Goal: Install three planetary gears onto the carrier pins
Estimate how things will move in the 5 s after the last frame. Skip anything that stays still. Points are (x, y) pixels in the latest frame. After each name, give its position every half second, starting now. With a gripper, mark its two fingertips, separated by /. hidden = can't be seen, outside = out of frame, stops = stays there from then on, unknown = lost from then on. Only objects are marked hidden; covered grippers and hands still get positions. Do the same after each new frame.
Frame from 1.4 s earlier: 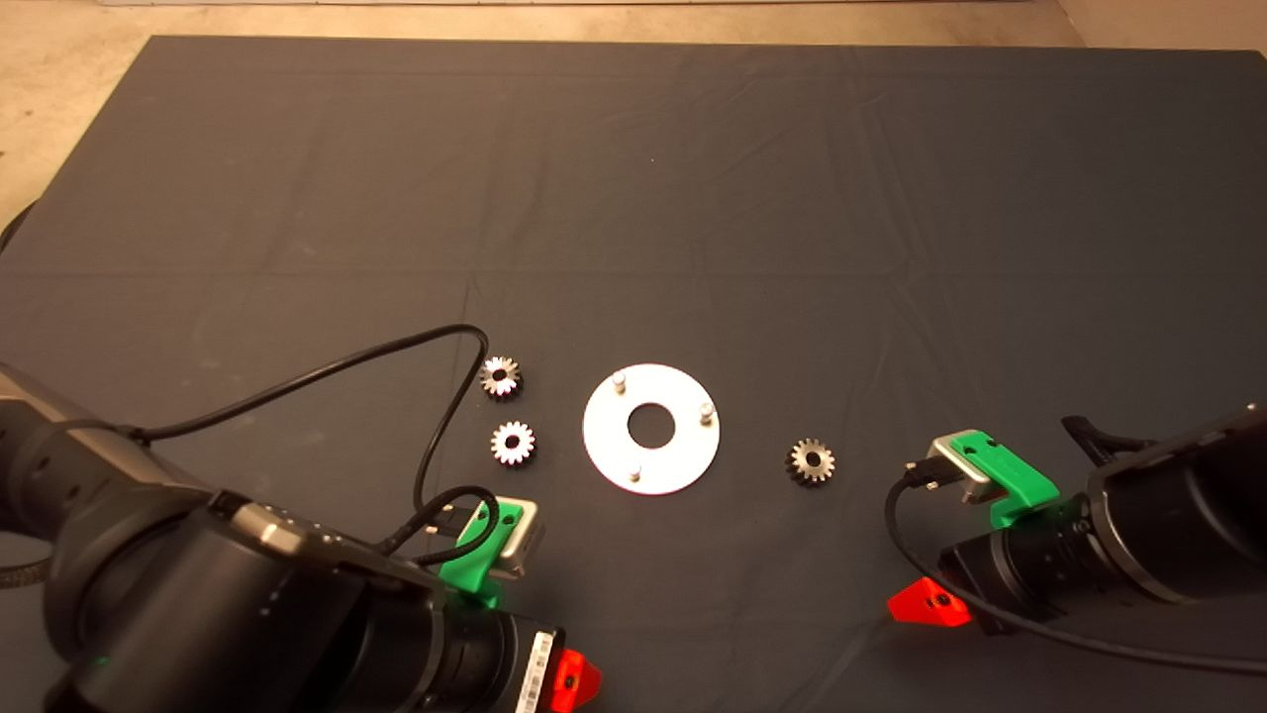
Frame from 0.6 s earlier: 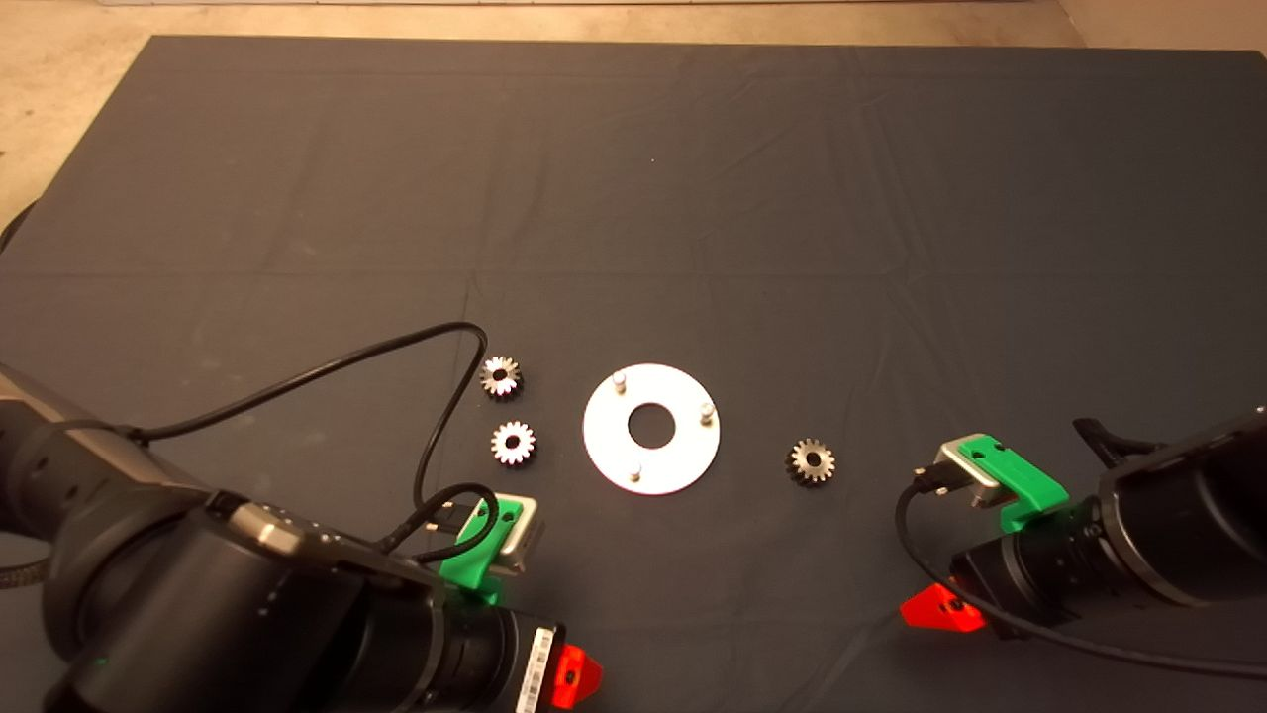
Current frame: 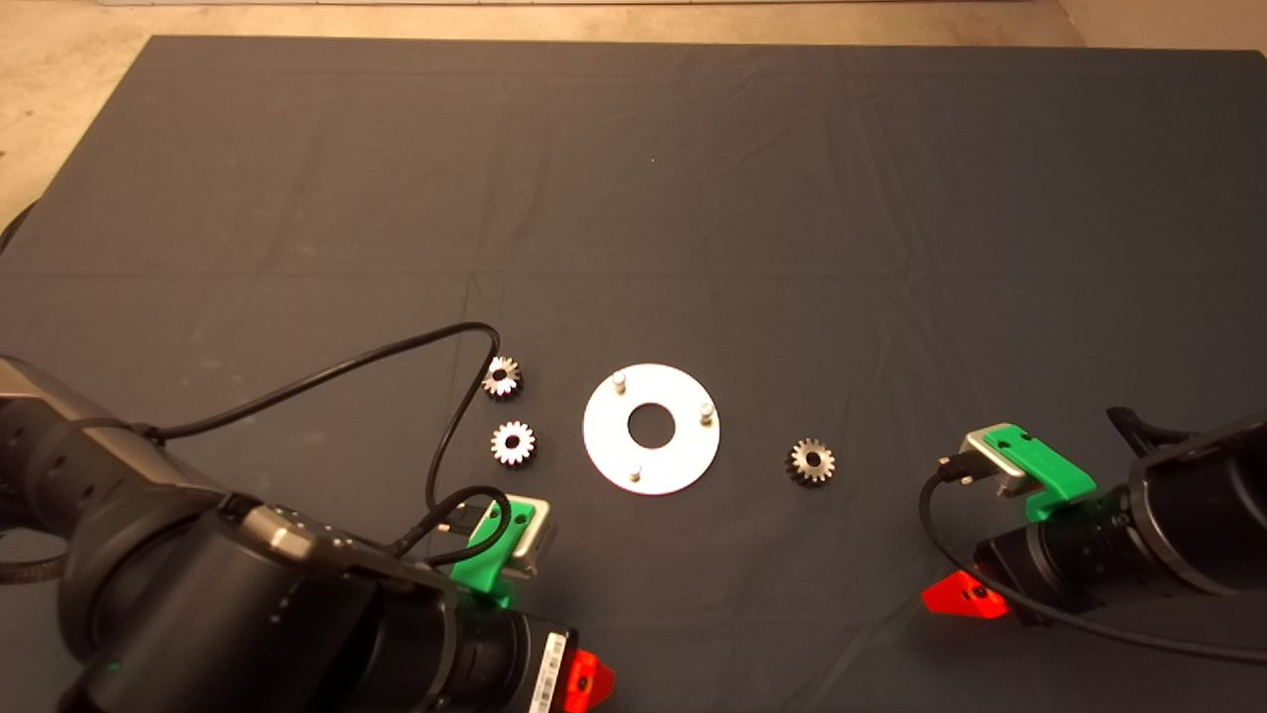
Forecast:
robot's left gripper: (490, 650)/(597, 678) (518, 650)/(625, 685) (539, 654)/(648, 695) (544, 650)/(652, 692) (546, 644)/(653, 684) (548, 640)/(655, 680) (550, 637)/(658, 676) (553, 636)/(660, 676) (556, 629)/(663, 669) stops
robot's right gripper: (935, 603)/(1027, 570) (930, 576)/(1022, 543) (892, 527)/(977, 489) (837, 498)/(917, 457) (814, 492)/(892, 456) (799, 505)/(874, 468) (784, 502)/(858, 465) (782, 487)/(854, 451) (786, 480)/(851, 447) (790, 472)/(842, 445) (794, 469)/(836, 448)

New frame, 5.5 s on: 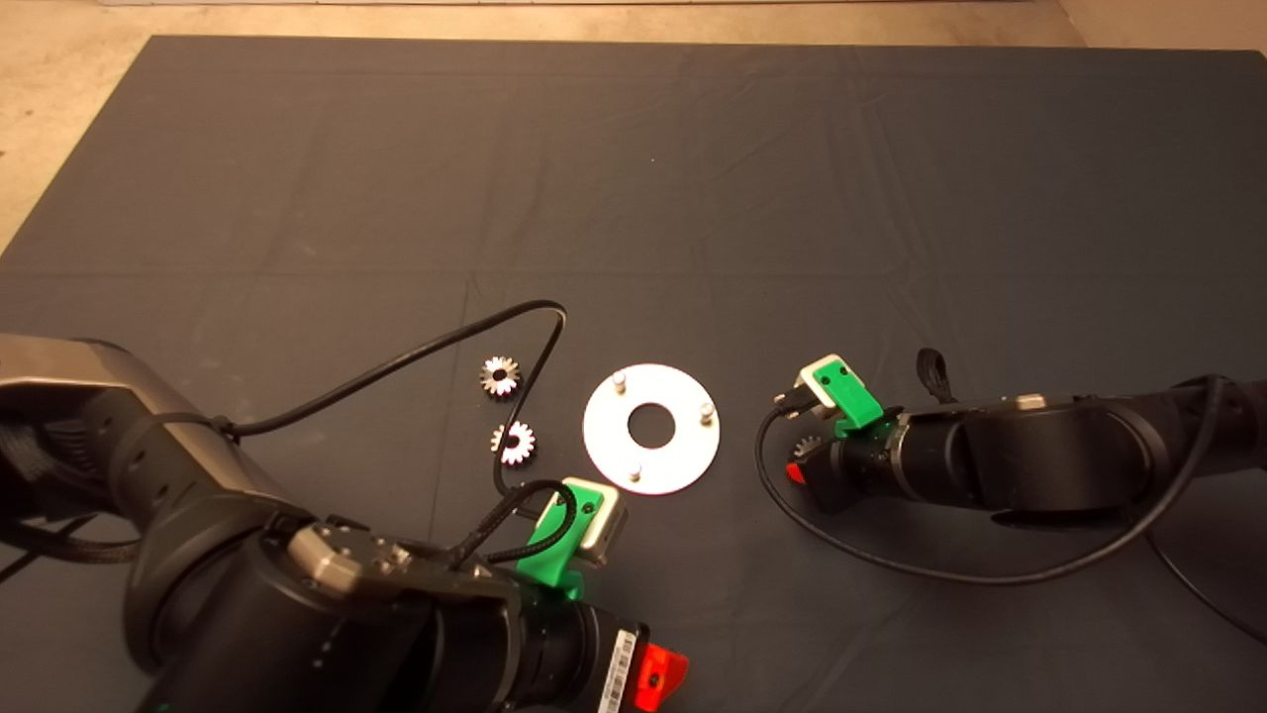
small steel gear: (810, 456) (810, 456) (800, 448) (775, 430) (751, 411) hidden hidden hidden hidden hidden hidden
robot's left gripper: (563, 623)/(670, 662) (564, 620)/(671, 659) (566, 617)/(672, 656) (568, 619)/(675, 657) (570, 614)/(676, 652) (572, 608)/(678, 644) (588, 601)/(695, 635) stops
robot's right gripper: (795, 466)/(825, 451) (796, 466)/(825, 451) (785, 469)/(811, 454) (764, 441)/(790, 426) (744, 410)/(770, 393) (714, 415)/(740, 398) (709, 414)/(735, 397) stops

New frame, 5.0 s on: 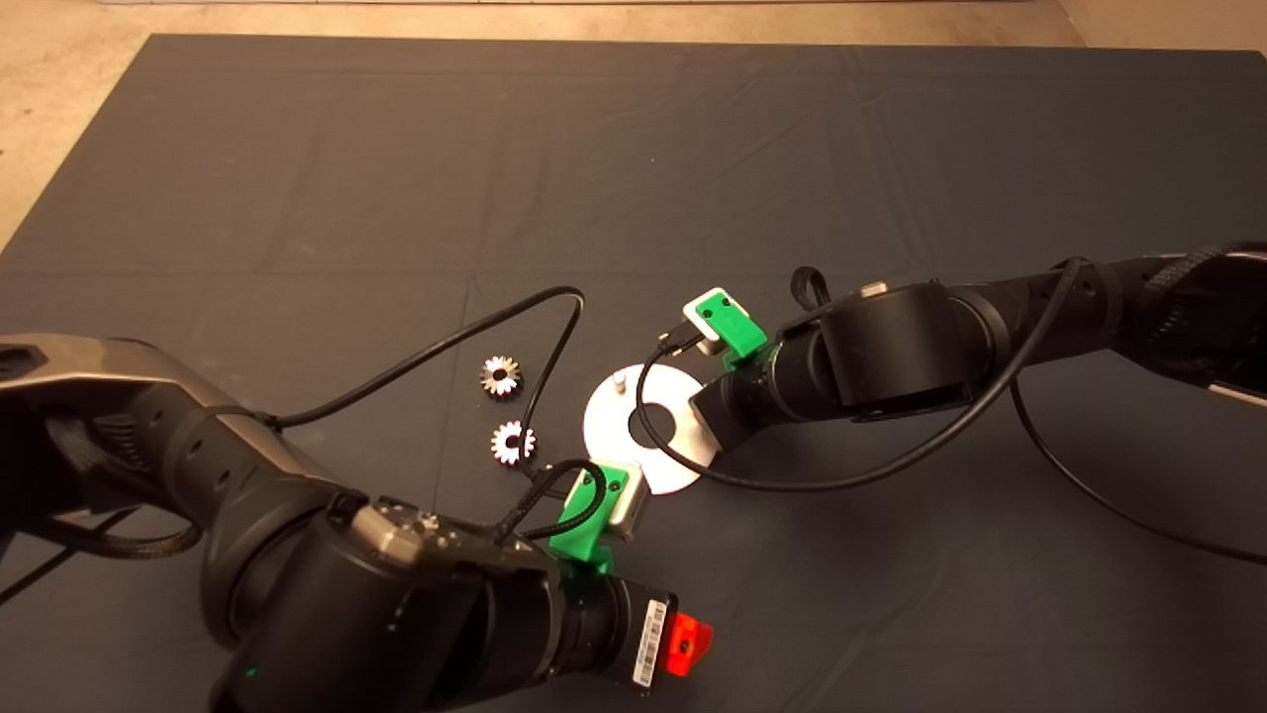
robot's left gripper: (590, 599)/(697, 632) (592, 599)/(698, 633) (592, 599)/(698, 632) (591, 599)/(698, 632) (591, 603)/(697, 636) (590, 601)/(696, 633) (591, 599)/(697, 631) (592, 601)/(697, 633) (592, 603)/(697, 634) (581, 598)/(684, 628) (494, 541)/(581, 587)
robot's right gripper: (702, 411)/(727, 395) (697, 410)/(723, 394) (692, 420)/(717, 404) (690, 432)/(715, 416) (689, 434)/(715, 418) (685, 437)/(717, 416) (680, 439)/(721, 414) (673, 445)/(725, 412) (673, 445)/(726, 409) (755, 402)/(811, 362) (958, 478)/(1023, 446)

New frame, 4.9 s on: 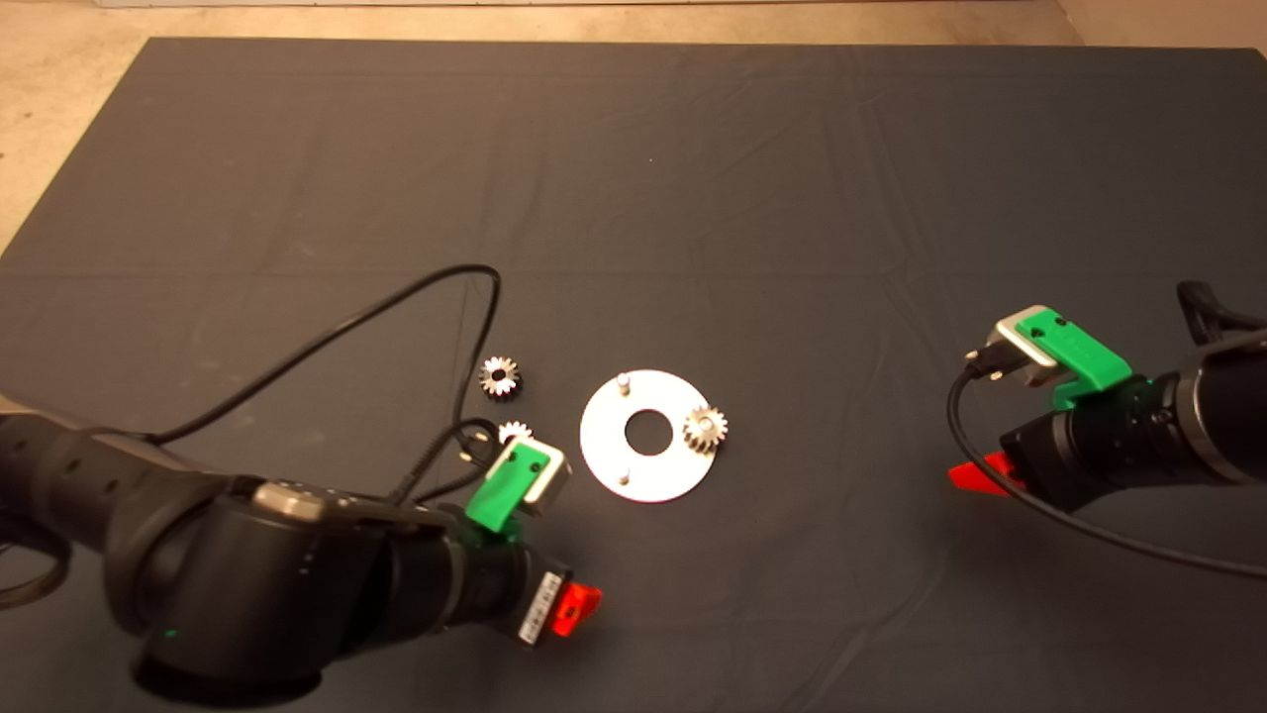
robot's left gripper: (507, 554)/(597, 597) (464, 476)/(542, 528) (465, 455)/(541, 503) (451, 442)/(525, 484) (458, 429)/(532, 469) (468, 402)/(539, 440) (465, 400)/(538, 434) (457, 407)/(533, 437) (464, 417)/(542, 448) (466, 419)/(540, 448) (469, 434)/(541, 462)
robot's right gripper: (959, 467)/(1024, 437) (937, 544)/(995, 506) (934, 559)/(990, 519) (934, 562)/(991, 522) (943, 564)/(1001, 526) (952, 566)/(1010, 528) (964, 565)/(1023, 527) stops

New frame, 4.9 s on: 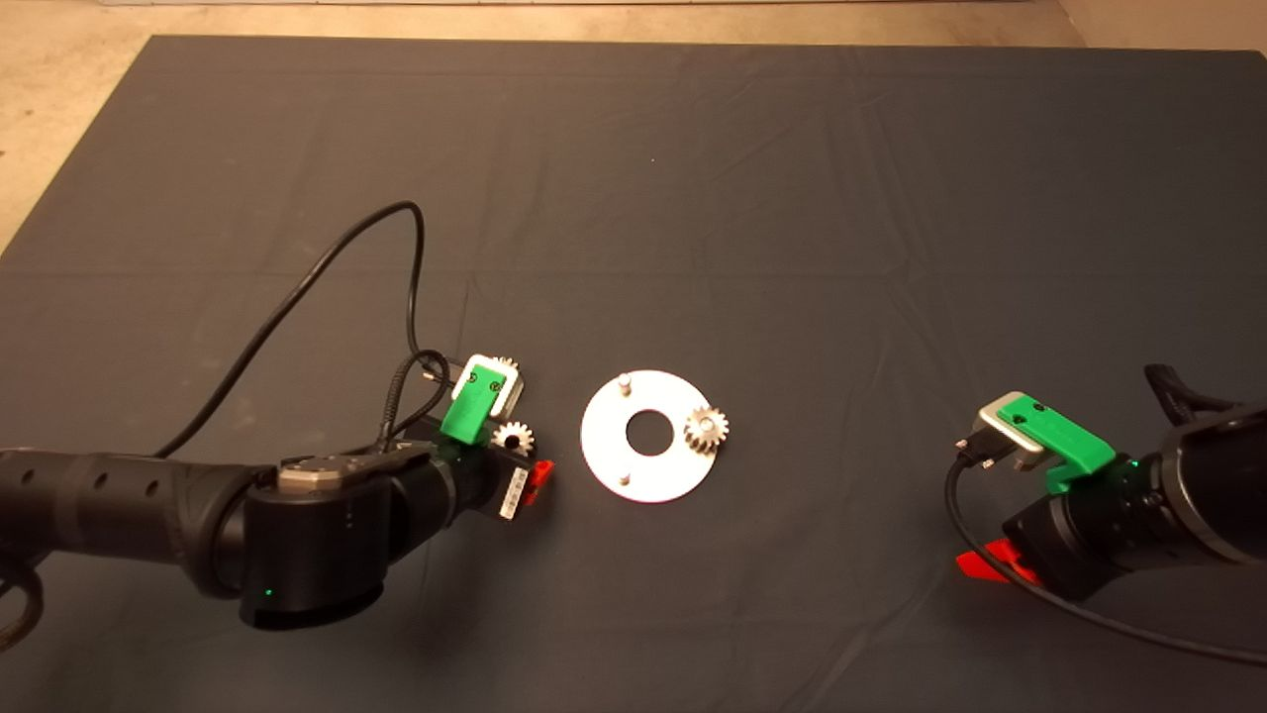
small steel gear: (513, 444) (513, 444) (513, 444) (513, 444) (513, 444) (512, 443) (511, 441) (509, 440) (517, 455) (538, 475) (589, 493)
robot's left gripper: (468, 434)/(541, 461) (468, 433)/(541, 460) (468, 437)/(540, 463) (468, 434)/(535, 457) (476, 434)/(534, 454) (480, 441)/(530, 458) (488, 439)/(528, 453) (493, 441)/(523, 451) (496, 443)/(523, 453) (514, 474)/(539, 485) (575, 496)/(599, 510)

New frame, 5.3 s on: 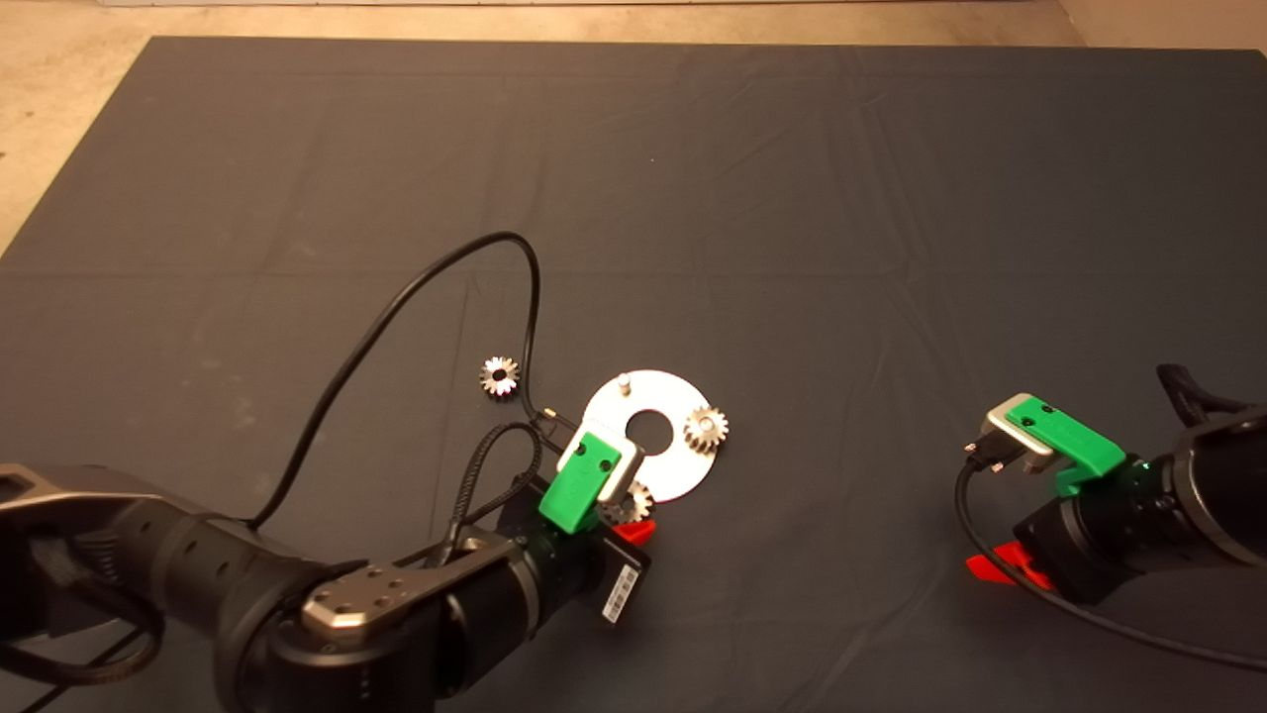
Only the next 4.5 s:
small steel gear: (631, 503) (635, 488) (634, 480) (630, 477) (630, 476) (628, 475) stops
robot's left gripper: (614, 501)/(637, 516) (624, 485)/(646, 500) (620, 478)/(641, 492) (617, 474)/(637, 488) (615, 471)/(635, 486) (613, 467)/(633, 483) (608, 466)/(627, 481) stops

